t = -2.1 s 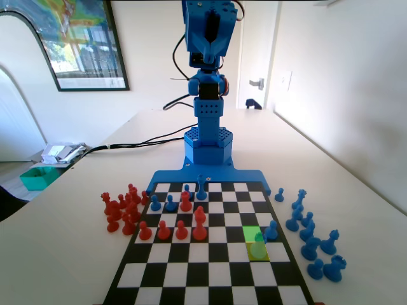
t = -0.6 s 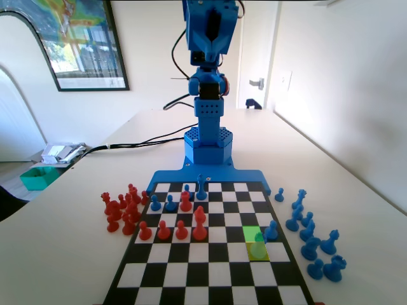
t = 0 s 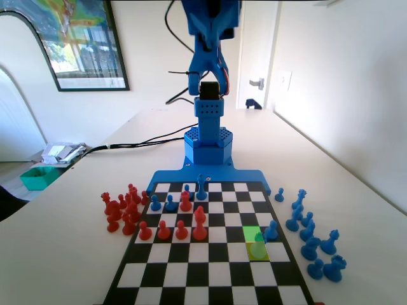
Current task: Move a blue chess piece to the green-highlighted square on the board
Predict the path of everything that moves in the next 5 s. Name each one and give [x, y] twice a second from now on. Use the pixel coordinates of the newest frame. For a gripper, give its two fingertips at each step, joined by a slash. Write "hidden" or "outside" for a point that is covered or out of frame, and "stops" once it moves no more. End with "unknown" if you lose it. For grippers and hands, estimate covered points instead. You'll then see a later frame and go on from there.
blue chess piece: [258, 246] [258, 246] [258, 246] [258, 246] [258, 246] [258, 246] [258, 246] [258, 246] [259, 244] [259, 239] [258, 230]
gripper: [205, 71]/[205, 71] [213, 149]/[213, 149] [231, 212]/[231, 212] [249, 232]/[263, 241] [248, 239]/[262, 249] [249, 245]/[263, 255] [253, 255]/[268, 265] [253, 255]/[267, 264] [251, 253]/[260, 259] [253, 250]/[257, 252] [253, 241]/[257, 243]

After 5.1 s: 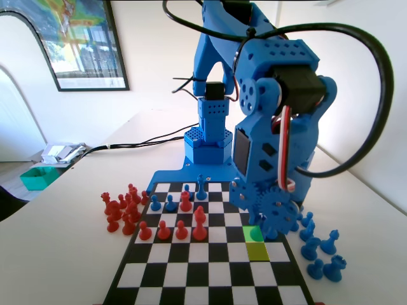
gripper: [251, 237]/[255, 240] [247, 232]/[251, 234] [249, 232]/[253, 234] [249, 233]/[253, 235] [249, 233]/[256, 237] [246, 230]/[254, 234] [256, 219]/[263, 222] [237, 144]/[237, 144] [202, 65]/[202, 65] [204, 85]/[204, 85] [205, 78]/[205, 78]

